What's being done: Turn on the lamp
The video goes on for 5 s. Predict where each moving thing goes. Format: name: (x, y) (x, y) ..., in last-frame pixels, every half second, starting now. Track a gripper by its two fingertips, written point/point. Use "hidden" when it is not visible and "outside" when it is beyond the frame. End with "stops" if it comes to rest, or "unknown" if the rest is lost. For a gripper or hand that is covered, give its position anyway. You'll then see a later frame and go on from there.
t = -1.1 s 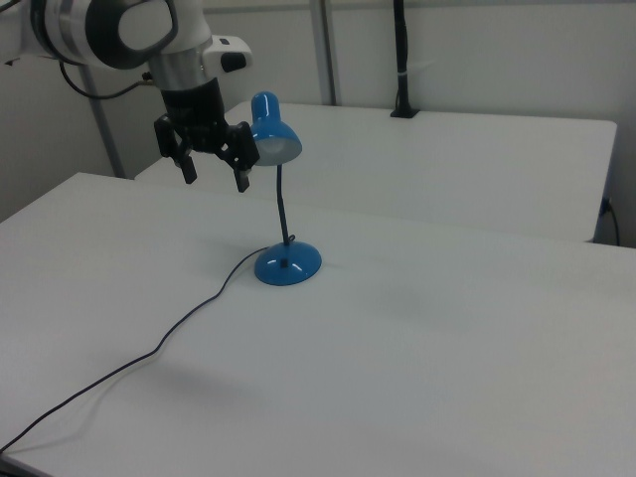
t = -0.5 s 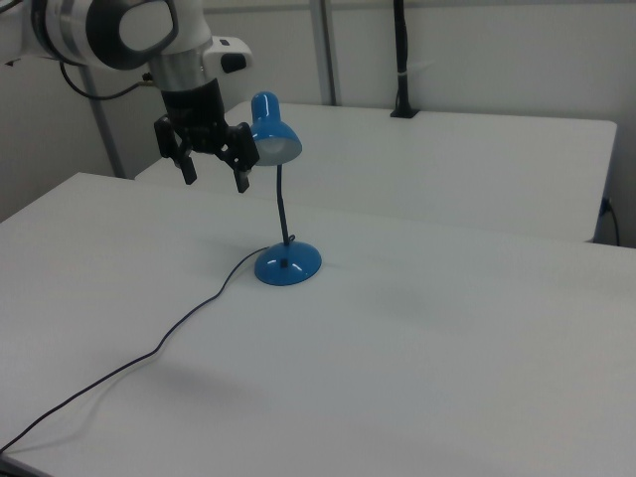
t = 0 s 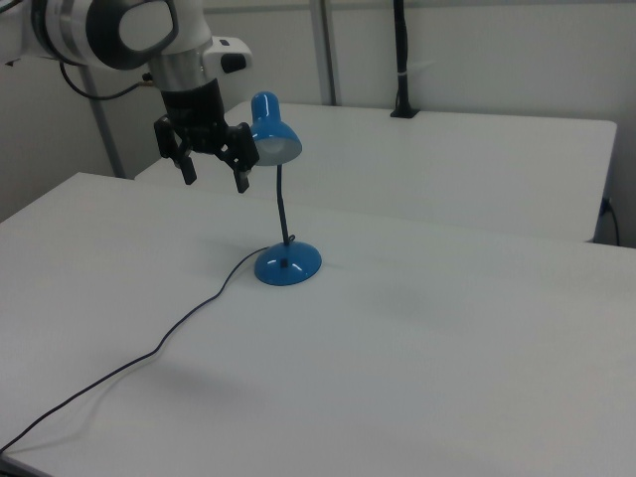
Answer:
gripper: (243, 189)/(195, 183) (253, 203)/(200, 205) (276, 248)/(241, 250) (282, 253)/(282, 253) (288, 254)/(287, 254) (287, 253)/(286, 253) (286, 257)/(285, 257) (286, 256)/(285, 256) (261, 270)/(258, 270) (245, 268)/(207, 263) (240, 208)/(193, 197)

